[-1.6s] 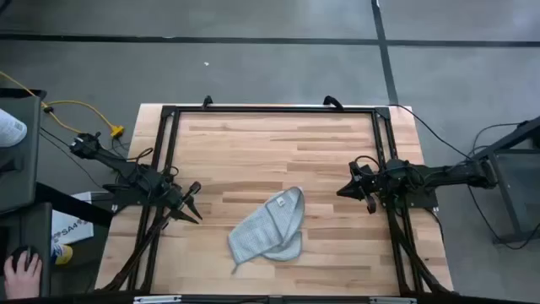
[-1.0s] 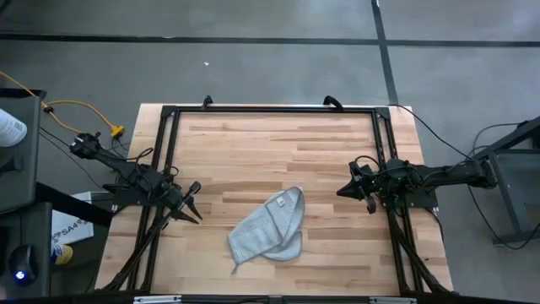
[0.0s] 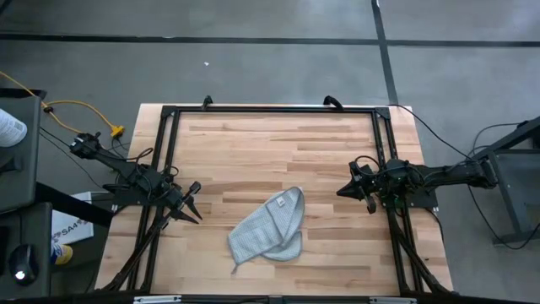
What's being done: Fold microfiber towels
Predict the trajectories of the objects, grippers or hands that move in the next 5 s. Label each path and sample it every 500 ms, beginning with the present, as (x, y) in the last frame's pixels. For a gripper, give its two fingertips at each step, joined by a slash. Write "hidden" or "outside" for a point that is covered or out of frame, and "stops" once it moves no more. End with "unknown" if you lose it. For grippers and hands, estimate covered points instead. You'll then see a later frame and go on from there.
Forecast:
robot's left gripper: (201, 221)/(198, 225) (201, 221)/(198, 225) (201, 221)/(198, 225) (204, 209)/(201, 213) (220, 203)/(219, 207) (253, 224)/(253, 228) (251, 242)/(252, 246) (249, 256)/(250, 260) (243, 263)/(244, 267) stops
robot's right gripper: (337, 193)/(337, 193) (337, 193)/(337, 193) (337, 193)/(337, 193) (335, 184)/(335, 184) (330, 177)/(330, 177) (308, 182)/(308, 182) (305, 186)/(305, 186) (305, 191)/(305, 191) (299, 192)/(299, 192) (284, 194)/(284, 194) (279, 198)/(279, 198)

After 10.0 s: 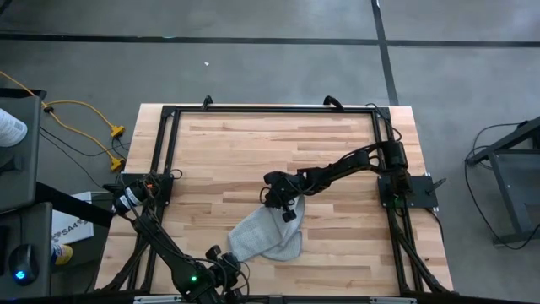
robot's right gripper: (266, 205)/(266, 204) (266, 204)/(266, 203) (267, 201)/(266, 200) (267, 201)/(267, 201) (267, 200)/(267, 200) (267, 193)/(267, 193) stops

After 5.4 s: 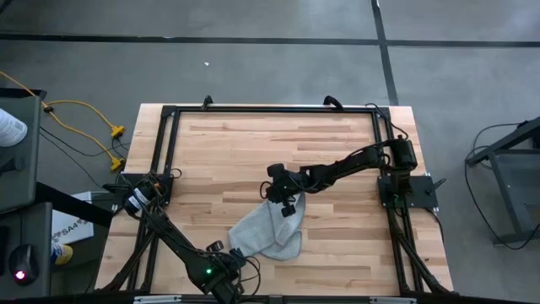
light gray microfiber towel: (270, 226) (270, 226) (270, 226) (271, 224) (270, 215) (270, 206) (269, 203) (268, 207) (267, 210) (268, 207) (269, 204)
robot's left gripper: (234, 266)/(235, 269) (231, 263)/(231, 263) (222, 247)/(222, 247) (216, 229)/(216, 229) (219, 208)/(219, 208) (220, 180)/(220, 180) (221, 165)/(221, 165) (217, 173)/(217, 173) (213, 205)/(213, 205) (215, 204)/(215, 204) (216, 174)/(216, 174)
robot's right gripper: (267, 195)/(267, 195) (263, 194)/(263, 194) (264, 185)/(264, 185) (272, 175)/(272, 175) (290, 172)/(290, 172) (299, 163)/(299, 163) (305, 155)/(305, 155) (307, 168)/(307, 168) (308, 197)/(308, 197) (305, 192)/(305, 192) (306, 173)/(306, 173)

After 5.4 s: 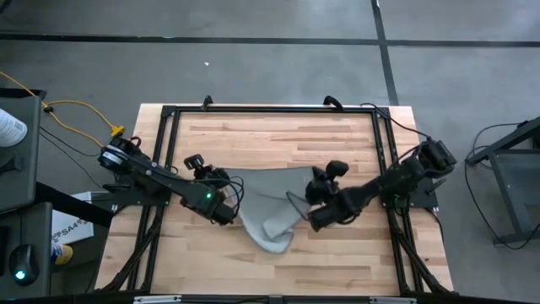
robot's left gripper: (211, 164)/(211, 164) (220, 151)/(220, 151) (221, 141)/(221, 141) (224, 134)/(224, 134) stops
robot's right gripper: (315, 165)/(315, 165) (326, 147)/(326, 147) (322, 167)/(323, 167) (315, 187)/(315, 187) (293, 215)/(293, 214) (277, 220)/(277, 213) (272, 223)/(271, 217) (269, 215)/(269, 208) (270, 217)/(269, 211) (270, 214)/(270, 213) (279, 219)/(279, 219)

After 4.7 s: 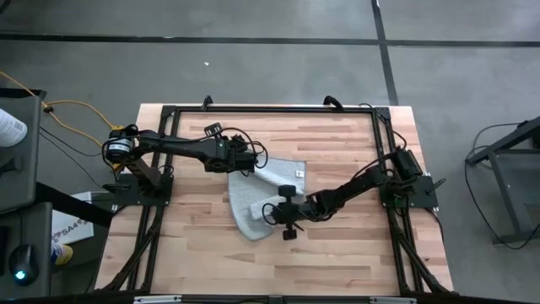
light gray microfiber towel: (264, 193) (267, 196) (273, 201) (275, 200) (278, 202) (280, 204) stops
robot's left gripper: (224, 138)/(224, 138) (224, 138)/(224, 138) (224, 138)/(224, 138) (224, 139)/(224, 139) (224, 140)/(224, 140) (225, 147)/(225, 147) (231, 146)/(231, 147) (240, 148)/(241, 149) (238, 143)/(240, 150) (239, 148)/(242, 156) (241, 162)/(244, 170)
robot's right gripper: (272, 214)/(272, 214) (290, 222)/(290, 222) (312, 237)/(312, 237) (321, 221)/(321, 221) (329, 215)/(329, 215) (327, 229)/(327, 229) (326, 227)/(326, 226) (327, 228)/(327, 227) (330, 226)/(331, 220) (332, 226)/(333, 218) (331, 236)/(333, 224)

